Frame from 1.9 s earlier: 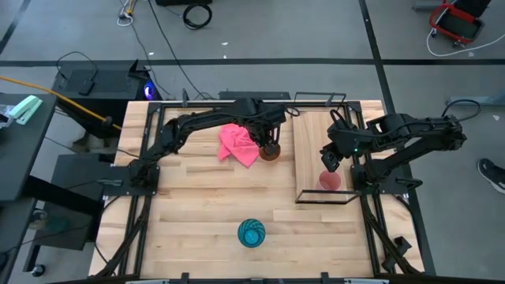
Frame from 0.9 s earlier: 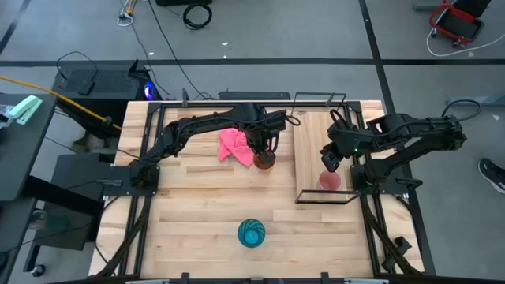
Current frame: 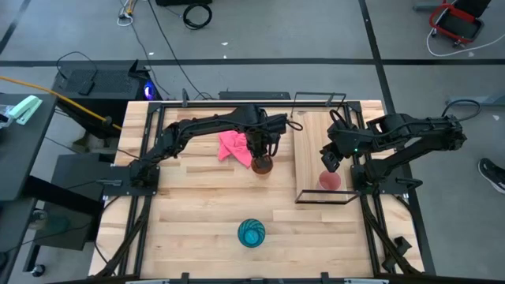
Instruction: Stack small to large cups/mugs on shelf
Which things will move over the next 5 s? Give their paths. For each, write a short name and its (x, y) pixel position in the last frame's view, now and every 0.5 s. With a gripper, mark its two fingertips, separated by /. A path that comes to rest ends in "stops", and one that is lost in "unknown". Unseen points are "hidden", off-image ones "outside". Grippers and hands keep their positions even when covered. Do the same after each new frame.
robot's left gripper: (260, 155)/(260, 155) (259, 158)/(259, 158) (259, 157)/(260, 158) (259, 157)/(261, 161) (249, 145)/(252, 151) (236, 122)/(240, 127) (218, 93)/(223, 97) (230, 121)/(233, 124) (220, 91)/(222, 95) (242, 113)/(243, 114) (265, 105)/(266, 108)
robot's right gripper: (320, 153)/(323, 149) (320, 153)/(323, 149) (320, 153)/(323, 149) (320, 153)/(323, 149) (309, 152)/(312, 148) (290, 149)/(292, 145) (278, 147)/(280, 143) (280, 147)/(282, 144) (281, 155)/(282, 151) (282, 166)/(283, 162) (283, 169)/(284, 165)

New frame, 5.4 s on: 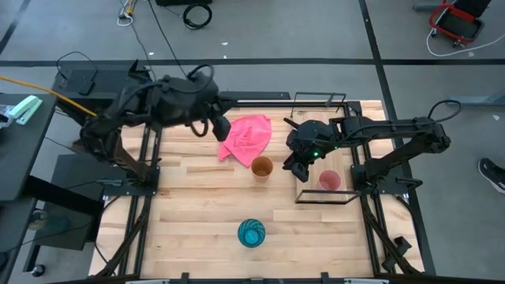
robot's left gripper: (235, 100)/(236, 101) (217, 83)/(217, 85) (180, 60)/(180, 63) (163, 61)/(163, 61) (137, 80)/(137, 81) (192, 122)/(193, 123) (196, 146)/(196, 146) stops
robot's right gripper: (283, 169)/(284, 165) (283, 169)/(284, 165) (283, 169)/(284, 165) (284, 173)/(285, 169) (284, 174)/(285, 171) (280, 164)/(282, 161) (274, 154)/(276, 151) (270, 160)/(272, 157) (267, 162)/(270, 159) stops

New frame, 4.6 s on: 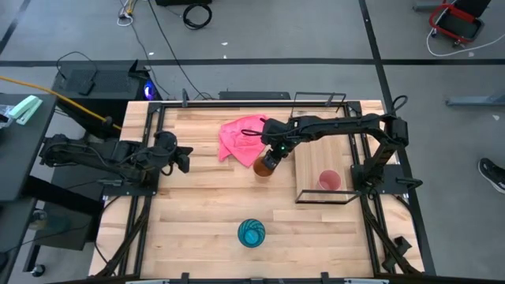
brown cup: (263, 170) (264, 169) (276, 149) (294, 140) (311, 145) (322, 149) stops
robot's right gripper: (267, 161)/(269, 159) (268, 160)/(268, 160) (272, 141)/(272, 141) (304, 120)/(304, 120) (329, 131)/(330, 131) (327, 140)/(327, 140) (331, 140)/(331, 140) (331, 141)/(332, 140) (329, 141)/(332, 139) (330, 136)/(333, 133) (321, 123)/(323, 121)

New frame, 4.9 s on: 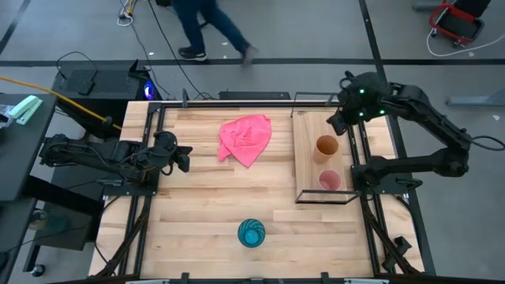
teal translucent cup: (251, 233) (251, 233) (251, 233) (251, 233) (251, 233) (255, 225) (260, 214) (267, 199) (274, 186) stops
robot's left gripper: (193, 148)/(193, 148) (193, 147)/(193, 147) (197, 152)/(197, 153) (211, 209)/(211, 210) (231, 242)/(231, 242) (248, 247)/(248, 248) (256, 233)/(256, 233) (262, 214)/(263, 214) (267, 195)/(267, 195) (266, 197)/(266, 197) (256, 188)/(256, 188)
robot's right gripper: (326, 122)/(329, 120) (302, 159)/(302, 156) (285, 196)/(284, 191) (283, 202)/(282, 197) (280, 201)/(279, 197) (279, 201)/(279, 197) (279, 200)/(278, 195) (277, 195)/(277, 190) (275, 177)/(275, 172) (285, 166)/(286, 161) (282, 168)/(284, 162)

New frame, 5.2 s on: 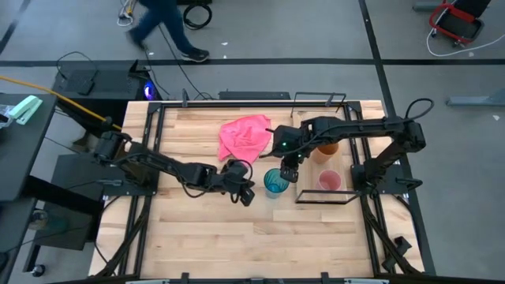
teal translucent cup: (275, 183) (275, 183) (275, 183) (276, 183) (277, 183) (280, 176) (285, 148) (301, 117) (312, 112) (323, 115) (324, 117)
robot's right gripper: (281, 171)/(282, 165) (278, 174)/(280, 168) (277, 174)/(278, 169) (277, 174)/(278, 170) (278, 172)/(278, 172) (281, 166)/(281, 166) (284, 135)/(284, 135) (305, 104)/(305, 104) (320, 89)/(320, 89) (328, 101)/(329, 101) (333, 108)/(333, 108)

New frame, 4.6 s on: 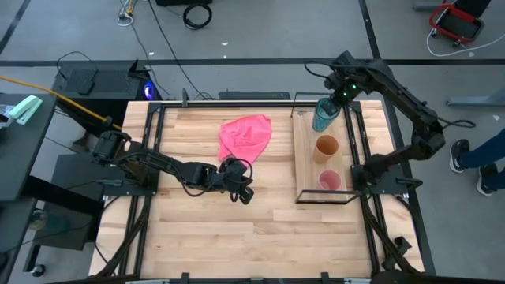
robot's left gripper: (253, 180)/(254, 180) (253, 181)/(253, 181) (253, 182)/(253, 182) (253, 182)/(253, 182) (253, 181)/(254, 182) (253, 182)/(253, 182) (253, 182)/(253, 182) (265, 155)/(265, 156) (208, 108)/(208, 109) (179, 127)/(179, 127) (183, 136)/(183, 137)
robot's right gripper: (331, 104)/(331, 104) (332, 108)/(332, 108) (330, 109)/(330, 109) (330, 109)/(331, 108) (330, 109)/(332, 108) (330, 109)/(334, 106) (338, 104)/(343, 102) (331, 99)/(332, 97) (363, 99)/(358, 93) (377, 129)/(369, 123) (386, 151)/(377, 144)

